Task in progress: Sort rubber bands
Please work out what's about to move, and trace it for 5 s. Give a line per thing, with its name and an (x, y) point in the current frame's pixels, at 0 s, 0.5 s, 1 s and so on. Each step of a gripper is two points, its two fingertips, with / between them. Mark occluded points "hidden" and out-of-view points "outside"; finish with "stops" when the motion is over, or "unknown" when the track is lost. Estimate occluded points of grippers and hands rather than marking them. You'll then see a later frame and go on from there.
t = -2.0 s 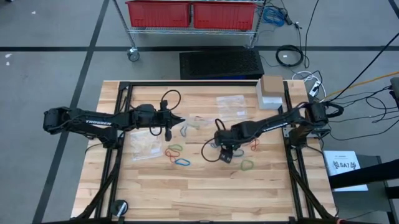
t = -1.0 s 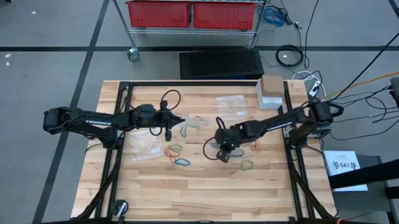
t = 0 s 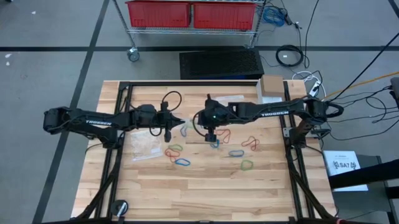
clear zip bag: (196, 124) (196, 124) (196, 124) (196, 124) (197, 123) (196, 121) (198, 120) (202, 120) stops
green rubber band: (192, 127) (192, 127) (192, 127) (192, 127) (193, 125) (193, 124) (197, 124) stops
green rubber band: (193, 123) (193, 123) (194, 123) (195, 123) (197, 122) (197, 121) (201, 122) stops
robot's right gripper: (198, 124)/(198, 124) (198, 123)/(198, 123) (199, 124)/(200, 116) (213, 125)/(214, 117) (208, 126)/(209, 121) (204, 118)/(204, 117) (204, 116)/(204, 116) (210, 122)/(212, 117) (238, 145)/(239, 137) (244, 166)/(244, 156) (248, 173)/(246, 162)

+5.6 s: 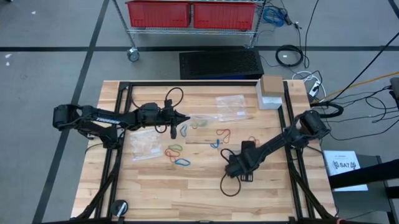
robot's right gripper: (245, 165)/(245, 155) (245, 164)/(245, 162) (235, 159)/(235, 159) (209, 125)/(209, 125) (206, 117)/(206, 117) (204, 117)/(204, 117) (203, 119)/(203, 119) (202, 120)/(202, 119) (201, 130)/(201, 120) (186, 157)/(187, 149) (180, 150)/(183, 141)

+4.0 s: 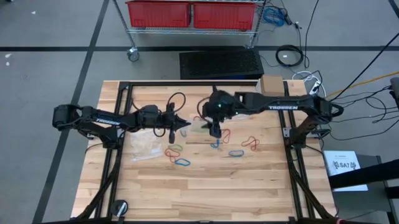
clear zip bag: (201, 125) (199, 123) (198, 122) (196, 121) (195, 123) (195, 124) (194, 124) (191, 125) (189, 127) (191, 128) (193, 127)
green rubber band: (199, 130) (198, 127) (195, 125) (193, 124) (193, 125) (193, 126) (192, 127) (187, 128) (183, 130) (187, 131) (189, 130)
green rubber band: (201, 129) (199, 126) (198, 124) (196, 123) (195, 124) (195, 125) (194, 126) (189, 127) (185, 129) (189, 129) (191, 129)
green rubber band: (202, 124) (200, 123) (199, 121) (197, 120) (195, 121) (196, 123) (195, 123) (190, 125) (186, 127) (189, 128) (191, 127)
green rubber band: (175, 147) (175, 147) (175, 147) (175, 147) (188, 141) (201, 123) (197, 124) (192, 125) (188, 126) (190, 127) (191, 127)
robot's left gripper: (191, 124)/(191, 124) (190, 120)/(190, 120) (184, 118)/(184, 118) (183, 118)/(183, 118) (183, 120)/(183, 120) (183, 121)/(183, 121) stops
robot's right gripper: (201, 130)/(201, 120) (186, 157)/(187, 149) (180, 150)/(183, 141) (181, 148)/(182, 145) (190, 143)/(190, 143) (206, 118)/(206, 118) (203, 118)/(203, 118) (199, 120)/(199, 120) (196, 123)/(196, 123) (192, 127)/(192, 124) (196, 127)/(199, 119)

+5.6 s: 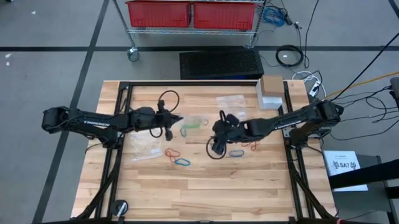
clear zip bag: (195, 123) (196, 125) (198, 124) (197, 125) (201, 125) (201, 127) (202, 127) (208, 135) (211, 147) (212, 155) (213, 157)
green rubber band: (190, 127) (191, 129) (193, 128) (194, 129) (197, 129) (196, 127) (196, 127) (201, 133) (201, 145) (201, 154) (202, 156)
green rubber band: (193, 126) (193, 128) (195, 127) (195, 128) (198, 127) (197, 126) (197, 126) (202, 132) (203, 144) (202, 152) (203, 155)
green rubber band: (196, 123) (196, 125) (197, 125) (196, 126) (199, 125) (197, 124) (198, 124) (203, 130) (203, 142) (202, 151) (203, 154)
green rubber band: (194, 124) (195, 126) (196, 126) (195, 127) (198, 127) (197, 125) (197, 125) (202, 131) (203, 143) (202, 152) (203, 155)
robot's left gripper: (183, 118)/(183, 118) (188, 122)/(188, 122) (190, 121)/(190, 121) (192, 128)/(192, 128) (198, 133)/(198, 133) (198, 133)/(198, 134) (200, 137)/(201, 143) (190, 131)/(191, 138) (195, 135)/(194, 142) (200, 139)/(199, 145) (200, 141)/(199, 146)
robot's right gripper: (210, 137)/(213, 131) (197, 129)/(200, 126) (196, 129)/(199, 128) (196, 121)/(199, 123) (197, 121)/(199, 122) (198, 125)/(199, 125) (200, 124)/(200, 124) (209, 133)/(209, 133) (212, 148)/(212, 148) (213, 153)/(213, 153) (214, 156)/(214, 156)

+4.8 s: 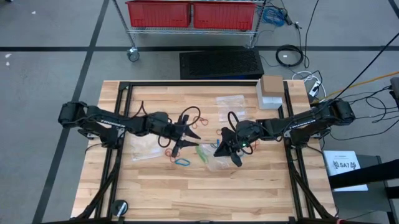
clear zip bag: (213, 157) (214, 157) (214, 157) (214, 157) (210, 152) (204, 145) (203, 144) (202, 143) (202, 141) (200, 137) (196, 134)
green rubber band: (201, 156) (202, 156) (203, 157) (204, 157) (201, 152) (196, 145) (196, 145) (195, 144) (195, 142) (194, 138) (190, 137)
green rubber band: (203, 154) (203, 155) (204, 156) (205, 156) (202, 150) (198, 144) (198, 144) (196, 142) (196, 140) (196, 137) (191, 136)
green rubber band: (203, 154) (204, 155) (204, 156) (206, 155) (204, 150) (200, 144) (200, 143) (198, 142) (198, 140) (198, 136) (194, 134)
green rubber band: (203, 154) (203, 155) (204, 156) (205, 156) (203, 150) (198, 144) (199, 144) (197, 142) (197, 140) (196, 137) (192, 136)
robot's left gripper: (200, 139)/(199, 145) (201, 144)/(199, 148) (205, 147)/(203, 151) (204, 147)/(204, 148) (203, 141)/(203, 141) (200, 139)/(200, 139) (200, 137)/(200, 137) (200, 136)/(200, 136) (200, 134)/(200, 134) (197, 131)/(197, 131) (194, 125)/(194, 125)
robot's right gripper: (214, 155)/(214, 155) (214, 156)/(214, 156) (214, 156)/(214, 156) (214, 156)/(214, 156) (213, 145)/(213, 144) (207, 138)/(207, 132) (199, 136)/(200, 130) (203, 137)/(203, 137) (213, 142)/(213, 141) (221, 143)/(221, 142) (221, 144)/(223, 139)

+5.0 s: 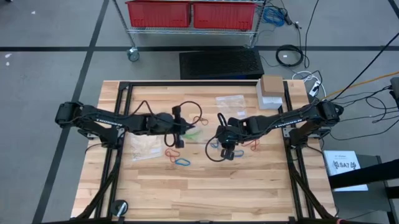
clear zip bag: (196, 134) (185, 114) (167, 100) (171, 101) stops
green rubber band: (190, 137) (180, 117) hidden (170, 111) stops
green rubber band: (191, 136) (181, 116) hidden (171, 110) stops
green rubber band: (194, 134) (183, 114) hidden (171, 105) stops
green rubber band: (192, 136) (181, 115) hidden (173, 108) stops
robot's left gripper: (194, 125)/(194, 125) (180, 104)/(180, 104) (164, 93)/(164, 93) (158, 95)/(161, 98) (156, 101)/(159, 107) (161, 117)/(163, 123) (164, 116)/(167, 122) (164, 116)/(167, 122) (164, 116)/(167, 122) (169, 114)/(171, 121) (187, 123)/(187, 130)
robot's right gripper: (221, 144)/(223, 139) (221, 145)/(223, 138) (220, 141)/(222, 133) (217, 137)/(219, 130) (217, 137)/(219, 130) (232, 128)/(232, 120) (231, 120)/(231, 113) (232, 121)/(232, 116) (232, 117)/(232, 115) (225, 118)/(225, 118) (215, 125)/(215, 125)

